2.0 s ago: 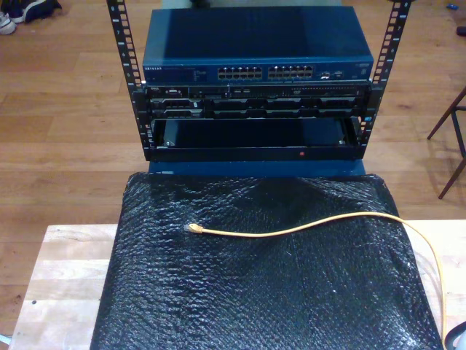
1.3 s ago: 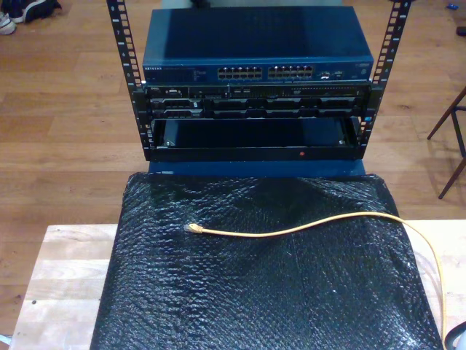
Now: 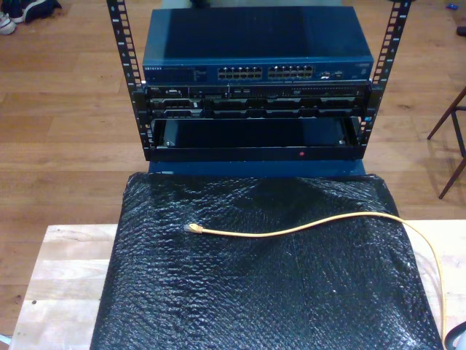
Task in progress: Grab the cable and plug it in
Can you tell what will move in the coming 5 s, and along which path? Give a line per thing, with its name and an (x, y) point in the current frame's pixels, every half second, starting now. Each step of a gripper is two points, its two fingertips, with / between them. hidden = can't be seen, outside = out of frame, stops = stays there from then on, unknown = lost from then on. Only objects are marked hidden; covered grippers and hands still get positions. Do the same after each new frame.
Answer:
robot's left gripper: outside outside outside outside outside outside outside (15, 341)/outside (40, 329)/outside (59, 316)/outside (77, 312)/outside
robot's right gripper: outside outside outside outside outside outside outside outside outside (401, 157)/(400, 121) (301, 175)/(299, 138)

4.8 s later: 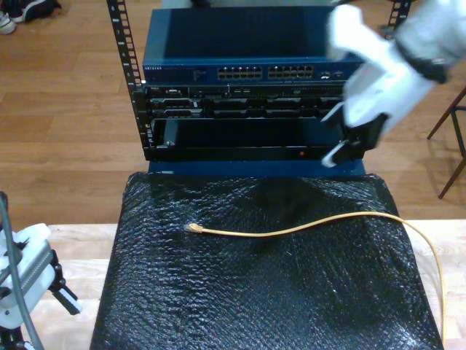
yellow ethernet cable: (349, 215) (349, 215) (349, 215) (349, 215) (349, 215) (349, 215) (349, 215) (350, 215) (352, 213) (364, 205) (393, 201)
robot's left gripper: (71, 312)/outside (78, 312)/outside (79, 307)/outside (74, 300)/(56, 345) (74, 302)/(56, 347) (74, 301)/(56, 346) (75, 302)/(56, 347) (75, 303)/(56, 348) (75, 303)/(56, 348) (76, 304)/(57, 348) (134, 246)/(120, 290)
robot's right gripper: (337, 161)/(336, 125) (263, 204)/(262, 167) (215, 224)/(223, 189) (198, 239)/(209, 205) (206, 235)/(215, 207) (200, 240)/(207, 217) (201, 234)/(207, 216) (202, 231)/(206, 219) (203, 228)/(205, 223) (218, 195)/(219, 189) (264, 181)/(265, 174)

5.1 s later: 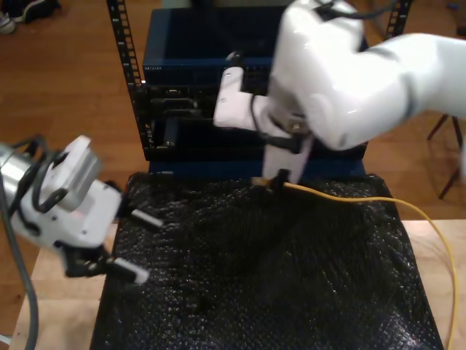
yellow ethernet cable: (399, 202) (404, 209) (395, 219) (382, 214) (373, 211) (370, 210) stops
robot's left gripper: (152, 233)/(138, 277) (224, 193)/(212, 236) (242, 174)/(234, 216) (249, 158)/(242, 198) (251, 166)/(246, 197) (252, 173)/(249, 194) (253, 179)/(250, 194) (256, 177)/(255, 188) (256, 185)/(255, 195) (254, 177)/(250, 200) (254, 178)/(251, 199)
robot's right gripper: (279, 184)/(280, 178) (305, 199)/(305, 192) (303, 207)/(303, 200) (290, 195)/(290, 187) (285, 189)/(285, 182) (282, 187)/(282, 180) (282, 188)/(282, 181) (281, 188)/(281, 181) (280, 185)/(281, 178) stops

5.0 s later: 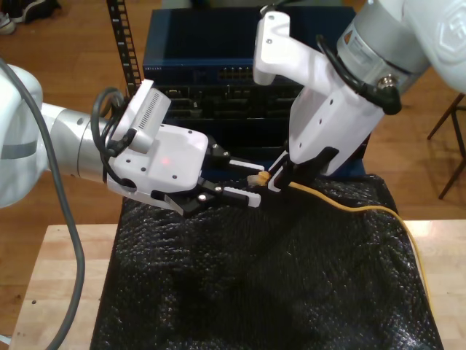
yellow ethernet cable: (368, 208) (368, 206) (367, 206) (364, 201) (360, 202) (358, 201) (356, 199) (355, 198) (354, 198) (355, 202) (355, 205)
robot's left gripper: (254, 178)/(251, 199) (254, 178)/(251, 197) (259, 170)/(256, 187) (257, 170)/(254, 186) (251, 159)/(248, 183) (248, 157)/(245, 178) (249, 159)/(246, 178) (250, 162)/(248, 175) (251, 165)/(250, 174) stops
robot's right gripper: (280, 182)/(280, 175) (280, 180)/(280, 173) (280, 177)/(281, 170) (284, 171)/(285, 164) (282, 171)/(283, 164) (279, 168)/(280, 162) (279, 164)/(279, 157) (279, 164)/(279, 157) (279, 163)/(280, 157) (279, 165)/(280, 158) (292, 177)/(288, 130)

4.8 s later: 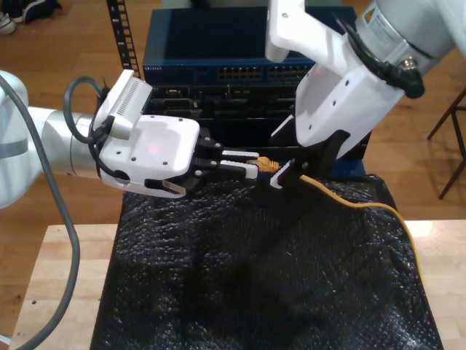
yellow ethernet cable: (356, 205) (353, 205) (349, 206) (345, 208) (342, 208) (339, 207) (339, 209) (339, 211) (339, 212) (339, 210) (342, 200)
robot's left gripper: (252, 167)/(251, 172) (254, 168)/(253, 172) (243, 166)/(241, 169) (234, 164)/(231, 166) (233, 164)/(229, 166) (229, 163)/(224, 164) (227, 165)/(222, 166) stops
robot's right gripper: (283, 178)/(284, 141) (300, 189)/(294, 132) (321, 184)/(310, 115) (321, 174)/(309, 99) (313, 188)/(298, 112) (277, 192)/(263, 120) (265, 176)/(255, 124) (256, 179)/(248, 136) (249, 181)/(241, 143) (248, 176)/(241, 145) (246, 172)/(241, 146)

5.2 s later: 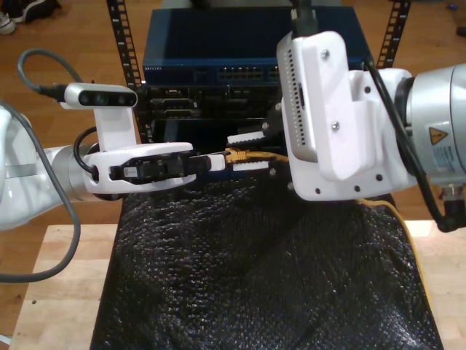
yellow ethernet cable: (344, 194) (346, 188) (360, 170) (374, 152) hidden hidden hidden hidden hidden hidden hidden
robot's left gripper: (225, 167)/(219, 168) (225, 167)/(219, 168) (228, 146)/(187, 153) (162, 107)/(138, 114) (96, 125)/(84, 139) (45, 195)/(32, 228) (16, 289)/outside outside outside outside outside
robot's right gripper: (245, 163)/(242, 142) (243, 159)/(242, 148) (240, 159)/(239, 148) (297, 108)/(299, 99) (347, 90)/(349, 82) (379, 97)/(381, 89) (387, 112)/(389, 105) (385, 117)/(387, 110) (384, 118)/(386, 111) (384, 121)/(385, 114) (377, 118)/(379, 111)

